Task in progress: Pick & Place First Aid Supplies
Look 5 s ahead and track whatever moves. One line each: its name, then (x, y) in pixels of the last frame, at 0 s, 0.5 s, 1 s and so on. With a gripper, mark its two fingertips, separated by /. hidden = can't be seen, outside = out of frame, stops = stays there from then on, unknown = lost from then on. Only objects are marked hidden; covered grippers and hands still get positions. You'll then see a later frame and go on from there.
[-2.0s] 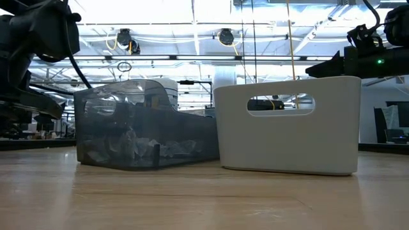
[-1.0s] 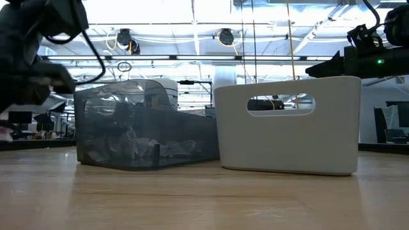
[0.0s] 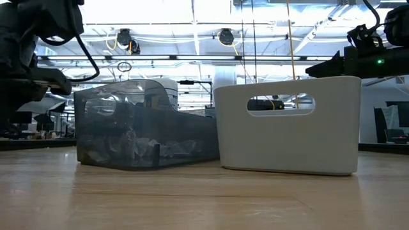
robot's left gripper: outside outside outside outside (77, 102)/(77, 102) (158, 104)/(158, 104) (180, 124)/(180, 124) (177, 126)/(187, 125) (164, 103)/(177, 101) (109, 103)/(127, 103) (29, 99)/(54, 100)

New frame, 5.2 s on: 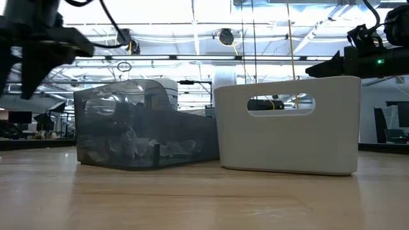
small pale first aid packet: hidden hidden hidden hidden (20, 89) (96, 88) hidden hidden hidden hidden hidden
robot's left gripper: outside/(25, 100) outside/(1, 130) outside outside (16, 106)/(17, 106) (100, 91)/(100, 91) (158, 100)/(158, 100) (178, 117)/(178, 117) (174, 126)/(183, 125) (170, 109)/(187, 106) (147, 99)/(167, 96)

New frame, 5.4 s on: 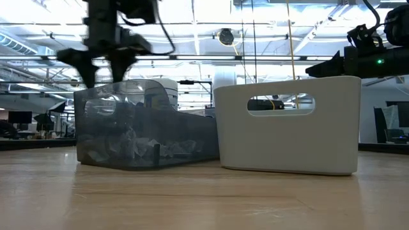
wrapped adhesive bandage: hidden hidden hidden hidden hidden hidden hidden hidden (38, 65) (104, 77) hidden
robot's left gripper: (97, 98)/(120, 95) outside/(28, 102) outside outside outside outside outside outside (8, 67)/(8, 67) (103, 78)/(103, 78) (152, 94)/(152, 94)

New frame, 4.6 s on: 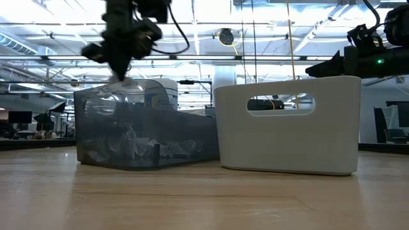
robot's left gripper: (116, 81)/(116, 81) (160, 97)/(160, 97) (183, 122)/(183, 122) (177, 126)/(182, 125) (170, 97)/(181, 91) (148, 85)/(154, 78) (122, 73)/(118, 68) (107, 72)/(103, 68) (104, 81)/(99, 77) (107, 72)/(102, 72) (109, 69)/(108, 67)

